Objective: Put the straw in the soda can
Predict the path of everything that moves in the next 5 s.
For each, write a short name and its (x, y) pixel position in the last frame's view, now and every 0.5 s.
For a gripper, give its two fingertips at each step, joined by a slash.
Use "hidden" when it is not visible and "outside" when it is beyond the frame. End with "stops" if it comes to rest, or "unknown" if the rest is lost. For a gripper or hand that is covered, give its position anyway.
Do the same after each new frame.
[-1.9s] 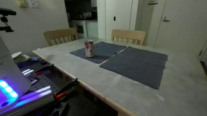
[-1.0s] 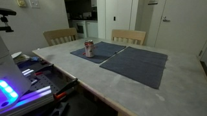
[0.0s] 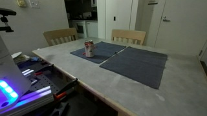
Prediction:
gripper: (94, 3)/(83, 3) (91, 14)/(80, 13) (93, 24)/(83, 23) (95, 27)/(85, 26) (92, 30)/(83, 29) (93, 36)/(84, 36) (95, 42)/(86, 42) (95, 45)/(87, 44) (95, 45)/(87, 44) (95, 46)/(88, 45) (95, 47)/(87, 46)

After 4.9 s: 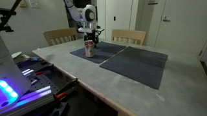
orange straw: (90, 50) (90, 50) (90, 50) (90, 50) (90, 50) (91, 50) (89, 50) (90, 48) (90, 46) (90, 43) (87, 37)
gripper: (95, 47)/(88, 46) (95, 47)/(87, 46) (95, 47)/(88, 46) (98, 46)/(90, 45) (98, 46)/(90, 45) (97, 47)/(93, 47) (97, 47)/(95, 47) (96, 47)/(96, 47) (96, 47)/(95, 46) (95, 41)/(94, 41) (93, 34)/(92, 34)

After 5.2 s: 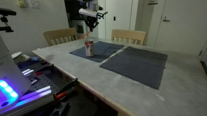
orange straw: (86, 34) (85, 29) (84, 25) (84, 24) (83, 23) (85, 21) (89, 17) (92, 15) (95, 14) (94, 18) (95, 19)
gripper: (92, 32)/(91, 31) (91, 25)/(90, 25) (91, 21)/(90, 21) (90, 16)/(89, 16) (89, 15)/(88, 15) (92, 13)/(91, 13) (95, 5)/(94, 5) (95, 4)/(94, 4) (100, 2)/(99, 2) (100, 6)/(99, 6) (102, 10)/(101, 9)

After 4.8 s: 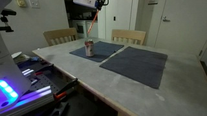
orange straw: (94, 20) (96, 19) (97, 19) (98, 18) (97, 16) (96, 14) (95, 13) (95, 16) (95, 18) (96, 19) (96, 17)
gripper: (100, 9)/(99, 9) (103, 12)/(102, 11) (102, 12)/(101, 12) (104, 5)/(103, 5) outside outside (103, 1)/(102, 1) (104, 3)/(103, 3) (103, 6)/(102, 6) (103, 10)/(103, 10) (104, 8)/(103, 7)

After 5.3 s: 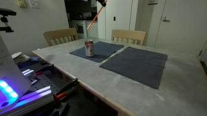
orange straw: (97, 15) (93, 21) (91, 25) (92, 25) (98, 22) (100, 21) (96, 25) (96, 22) (95, 25) (94, 27) (94, 27)
gripper: (105, 5)/(104, 5) (100, 14)/(100, 14) (100, 17)/(99, 17) (100, 17)/(99, 17) (106, 13)/(105, 13) (109, 10)/(109, 10) (104, 17)/(103, 17) (105, 12)/(104, 12) (102, 15)/(102, 15) (102, 17)/(101, 17) (102, 17)/(101, 17)

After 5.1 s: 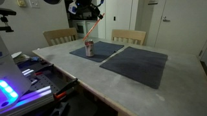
orange straw: (94, 27) (97, 25) (98, 26) (98, 27) (97, 30) (96, 32) (94, 34) (91, 37) (89, 38) stops
gripper: (102, 17)/(101, 17) (104, 15)/(104, 15) (106, 16)/(105, 16) (106, 16)/(106, 16) (105, 19)/(105, 19) (103, 22)/(103, 22) (101, 24)/(101, 24) (100, 25)/(99, 25) (101, 24)/(97, 24) (103, 17)/(98, 17) (102, 14)/(95, 12)

